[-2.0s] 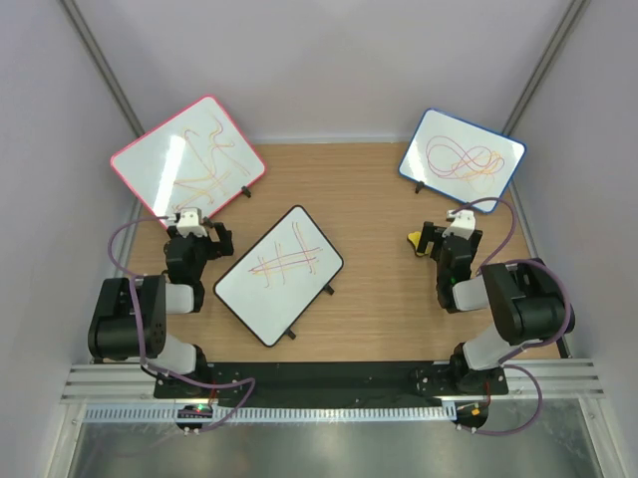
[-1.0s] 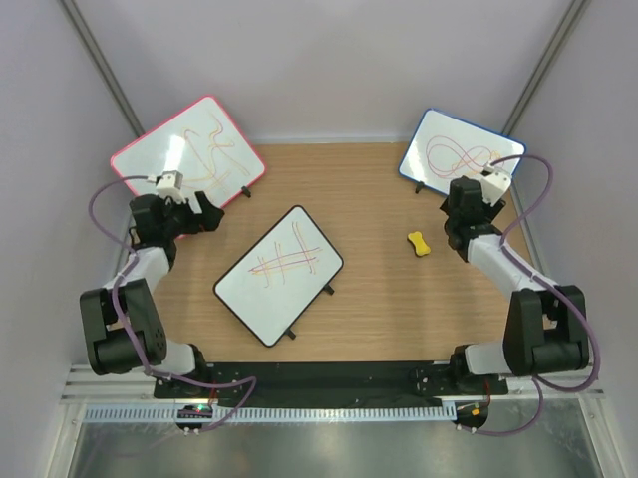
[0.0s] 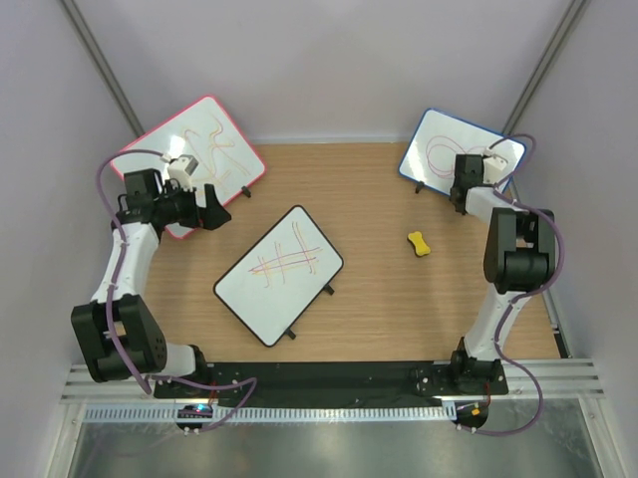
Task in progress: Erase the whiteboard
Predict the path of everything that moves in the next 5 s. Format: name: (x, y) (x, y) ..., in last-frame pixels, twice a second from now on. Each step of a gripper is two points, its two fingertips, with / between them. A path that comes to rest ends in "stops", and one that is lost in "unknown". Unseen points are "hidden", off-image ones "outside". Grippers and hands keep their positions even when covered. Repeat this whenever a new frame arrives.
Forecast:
blue-framed whiteboard: (463, 160) (463, 159) (449, 156) (394, 164) (371, 173) (361, 179) stops
robot's left gripper: (204, 211)/(230, 215) (205, 211)/(231, 216) (206, 209)/(233, 215) (217, 209)/(243, 218) (240, 180)/(265, 189) (286, 149)/(304, 154) (302, 158)/(315, 162) (306, 162)/(312, 165) stops
robot's right gripper: (464, 202)/(473, 208) (462, 210)/(466, 212) (456, 209)/(460, 210) (413, 211)/(418, 211) (401, 217)/(406, 217) (393, 220)/(398, 219) (393, 220)/(398, 219) (393, 220)/(397, 219) (393, 220)/(397, 219) (382, 225)/(406, 220) (406, 238)/(429, 237)

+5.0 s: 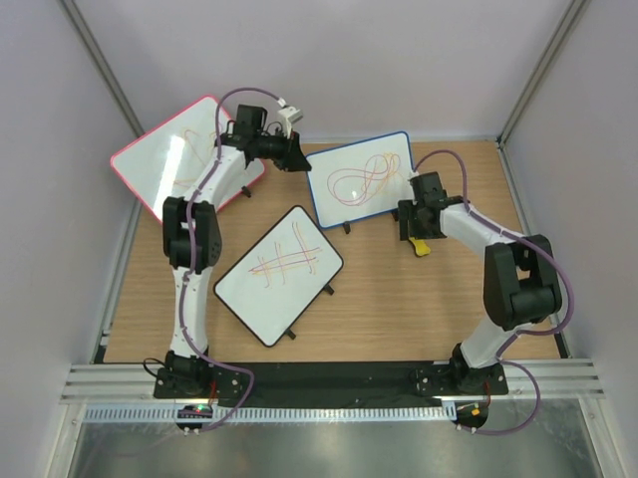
yellow bone-shaped eraser: (419, 244) (419, 244) (419, 244) (420, 244) (422, 212) hidden hidden hidden hidden hidden hidden
robot's right gripper: (406, 238)/(429, 237) (412, 247)/(430, 247) (411, 241)/(427, 241) (414, 241)/(423, 241) (417, 207)/(426, 207) (392, 158)/(401, 157) (352, 164)/(360, 161) (348, 164)/(356, 161) (388, 161)/(395, 160) (365, 169)/(372, 168) (393, 159)/(401, 159)

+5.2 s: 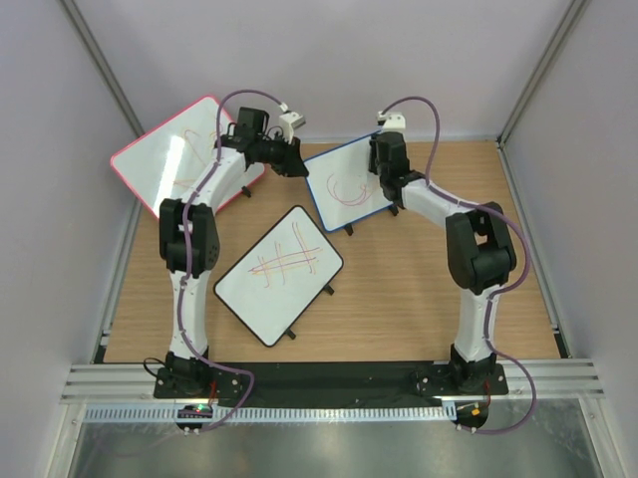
yellow bone-shaped eraser: hidden hidden hidden hidden hidden hidden (400, 194) (405, 205) (412, 220) (412, 200) (406, 188)
robot's right gripper: (374, 156)/(382, 156) (383, 147)/(391, 148) (399, 177)/(406, 179) (334, 184)/(341, 184) (351, 181)/(359, 181) (401, 183)/(401, 183) (401, 182)/(401, 182) (410, 197)/(410, 197) (411, 216)/(411, 216) (412, 192)/(412, 192) (405, 173)/(405, 173)

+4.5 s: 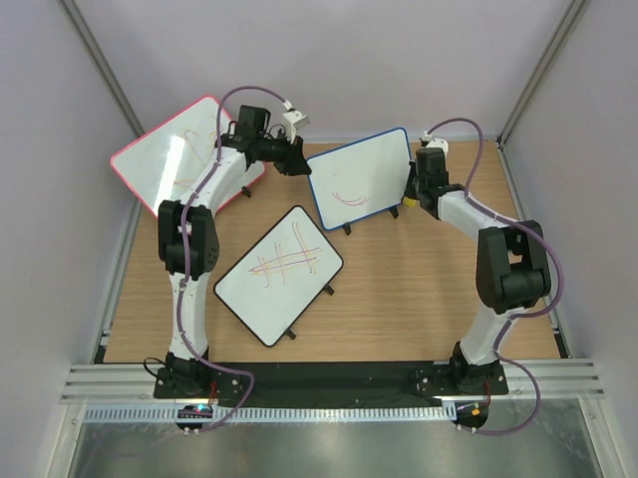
yellow bone-shaped eraser: (412, 196) (406, 188) (407, 188) (415, 197) hidden (406, 194) (406, 194) (405, 194) (402, 191) stops
robot's right gripper: (412, 188)/(412, 188) (404, 173)/(404, 173) (404, 179)/(404, 179) (414, 190)/(414, 190) (370, 173)/(370, 173) (385, 177)/(411, 181) (397, 189)/(416, 194) (399, 191)/(412, 194) (405, 190)/(406, 190) (388, 175)/(388, 175) (386, 183)/(408, 179)

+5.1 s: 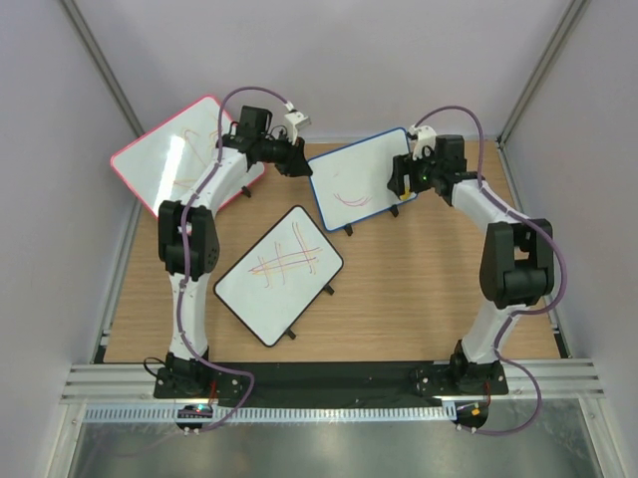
yellow bone-shaped eraser: (399, 189) (399, 189) (399, 189) (398, 189) (383, 185) hidden hidden hidden hidden hidden hidden
robot's right gripper: (389, 186)/(410, 179) (389, 199)/(406, 186) (395, 192)/(407, 183) (394, 189)/(402, 184) (390, 188)/(398, 184) (314, 177)/(321, 171) (339, 172)/(348, 169) (341, 188)/(350, 185) (321, 194)/(330, 190) (366, 203)/(375, 202) (377, 200)/(386, 200)

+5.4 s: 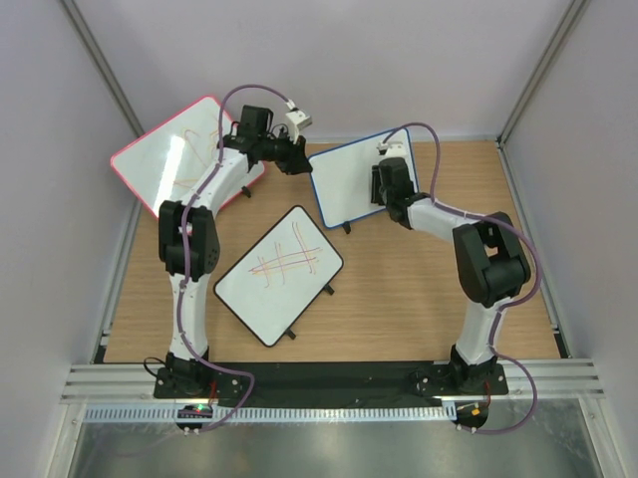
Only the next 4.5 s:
blue-framed whiteboard: (364, 177) (364, 177) (364, 177) (364, 177) (364, 177) (363, 177) (364, 175) (396, 168) (436, 163) (449, 162)
yellow bone-shaped eraser: hidden (380, 235) (385, 254) stops
robot's left gripper: (311, 167)/(313, 169) (311, 166)/(313, 169) (311, 166)/(313, 169) (311, 166)/(313, 169) (311, 166)/(313, 169) (310, 166)/(314, 170) (305, 164)/(318, 180) (300, 160)/(318, 179) (266, 155)/(292, 174) (188, 176)/(222, 189)
robot's right gripper: (375, 191)/(385, 190) (374, 232)/(383, 230) (374, 249)/(400, 244) (389, 217)/(403, 213) (390, 212)/(398, 210) (390, 213)/(395, 212) (391, 212)/(396, 211) (412, 209)/(417, 209) (450, 208)/(455, 209) (453, 209)/(461, 211)

